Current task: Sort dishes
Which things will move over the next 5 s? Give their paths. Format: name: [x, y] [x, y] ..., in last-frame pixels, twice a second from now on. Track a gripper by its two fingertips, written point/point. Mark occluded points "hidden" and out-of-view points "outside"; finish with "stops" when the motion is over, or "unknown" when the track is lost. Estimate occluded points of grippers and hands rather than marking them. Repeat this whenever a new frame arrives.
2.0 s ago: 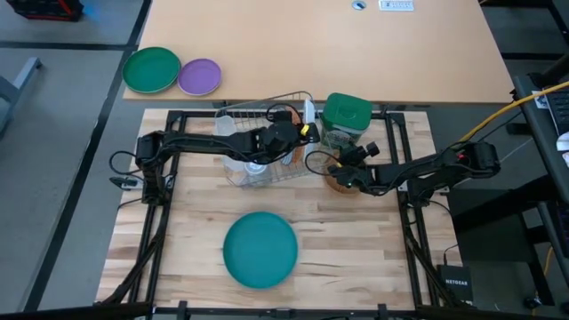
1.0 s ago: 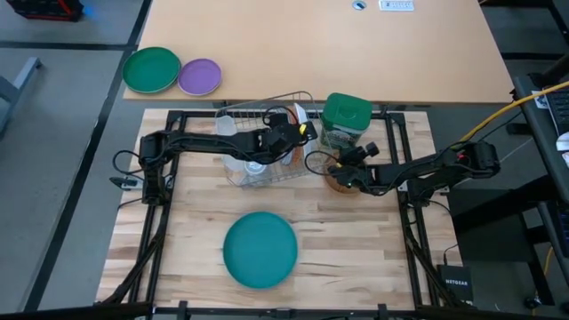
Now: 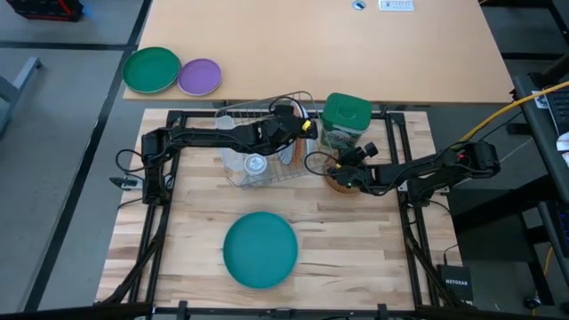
teal plate: [260, 250] [260, 250] [260, 250] [260, 250] [260, 250] [260, 250] [260, 250] [260, 250] [260, 250] [261, 249] [278, 251]
robot's left gripper: [303, 117]/[310, 117] [308, 119]/[315, 121] [308, 122]/[314, 125] [300, 118]/[305, 123] [293, 119]/[297, 125] [269, 193]/[269, 201] [266, 253]/[262, 262] [249, 286]/[245, 295] [251, 279]/[248, 288] [254, 277]/[254, 278] [277, 288]/[277, 288]
robot's right gripper: [340, 148]/[347, 143] [338, 150]/[345, 145] [338, 150]/[345, 145] [337, 152]/[343, 147] [336, 152]/[343, 147] [326, 166]/[331, 159] [323, 214]/[323, 207] [326, 233]/[326, 224] [329, 239]/[328, 230] [328, 238]/[328, 230] [329, 232]/[328, 223]

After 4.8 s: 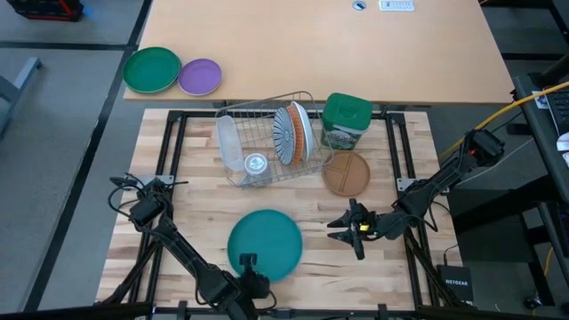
teal plate: [265, 246] [298, 258] [323, 222] [348, 186] [337, 140] [320, 100] [323, 110] [317, 118] [315, 120] stops
robot's left gripper: [263, 282]/[263, 282] [302, 288]/[302, 288] [340, 254]/[340, 254] [351, 209]/[351, 209] [342, 155]/[342, 155] [332, 114]/[332, 114] [333, 110]/[333, 110] [329, 110]/[330, 110] [325, 112]/[325, 112] stops
robot's right gripper: [328, 236]/[328, 227] [338, 222]/[336, 212] [359, 188]/[359, 177] [365, 179]/[366, 168] [365, 173]/[368, 162] stops

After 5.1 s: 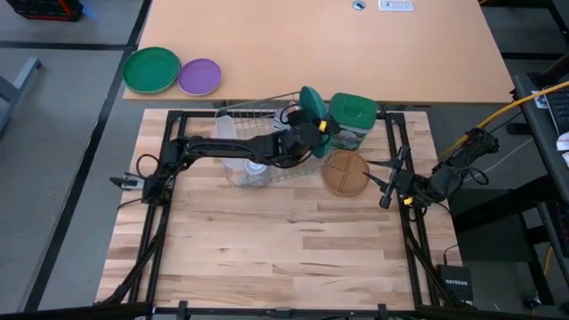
robot's left gripper: [328, 115]/[328, 115] [331, 114]/[331, 114] [323, 123]/[323, 123] [319, 114]/[323, 113] [320, 113]/[327, 115] [325, 118]/[331, 124] [338, 179]/[337, 188] [333, 186]/[332, 194] [336, 190]/[334, 197] [335, 185]/[334, 192] [335, 185]/[334, 192]
robot's right gripper: [363, 172]/[367, 162] [363, 172]/[366, 162] [362, 173]/[366, 163] [362, 173]/[366, 163] [362, 173]/[366, 163] [362, 173]/[366, 163] [360, 189]/[361, 179] [360, 188]/[361, 179] [355, 191]/[357, 181] [351, 195]/[353, 186] [351, 196]/[353, 187]

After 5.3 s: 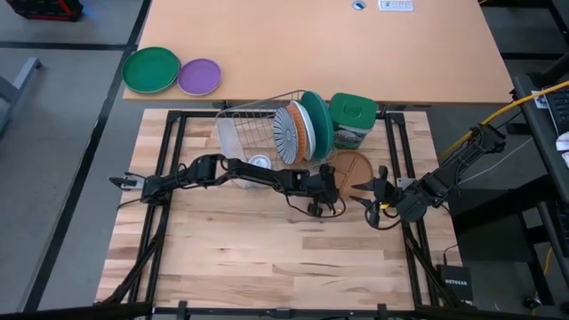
brown divided plate: [349, 173] [348, 173] [350, 187] [332, 175] [313, 163] [293, 149] [277, 116] [274, 106] [273, 123] [272, 133] [275, 135]
robot's left gripper: [335, 187]/[334, 190] [336, 197]/[336, 197] [348, 213]/[348, 214] [351, 222]/[351, 222] [339, 200]/[339, 200] [311, 174]/[311, 174] [301, 153]/[301, 153] [280, 114]/[280, 114] [281, 130]/[281, 130] [280, 140]/[280, 140] [285, 145]/[285, 145]
robot's right gripper: [351, 196]/[353, 187] [351, 196]/[353, 187] [357, 185]/[359, 175] [375, 164]/[377, 153] [380, 157]/[383, 146] [376, 163]/[378, 152] stops

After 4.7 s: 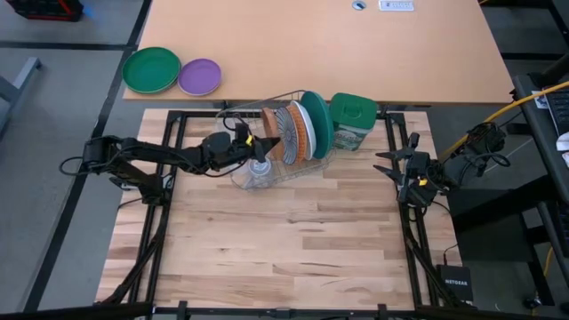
robot's left gripper: [280, 140]/[280, 140] [284, 143]/[284, 143] [283, 144]/[283, 144] [280, 147]/[282, 147] [280, 146]/[283, 148] [276, 150]/[280, 152] [269, 152]/[274, 155] [264, 150]/[268, 156] [239, 130]/[242, 138] [219, 150]/[221, 158] [201, 149]/[204, 156]
robot's right gripper: [373, 166]/[376, 155] [373, 166]/[376, 155] [373, 166]/[376, 155] [373, 166]/[376, 155] [373, 166]/[376, 155] [373, 166]/[376, 155] [373, 166]/[376, 156] [373, 165]/[376, 155] [376, 166]/[377, 155] [360, 180]/[362, 171] [370, 169]/[372, 161]

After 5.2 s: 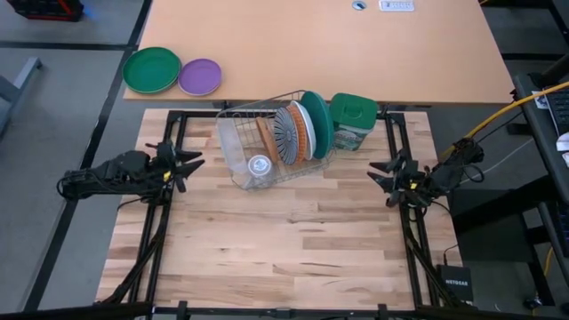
robot's right gripper: [368, 172]/[370, 163] [362, 190]/[362, 181] [361, 184]/[360, 174] [353, 184]/[353, 175] stops

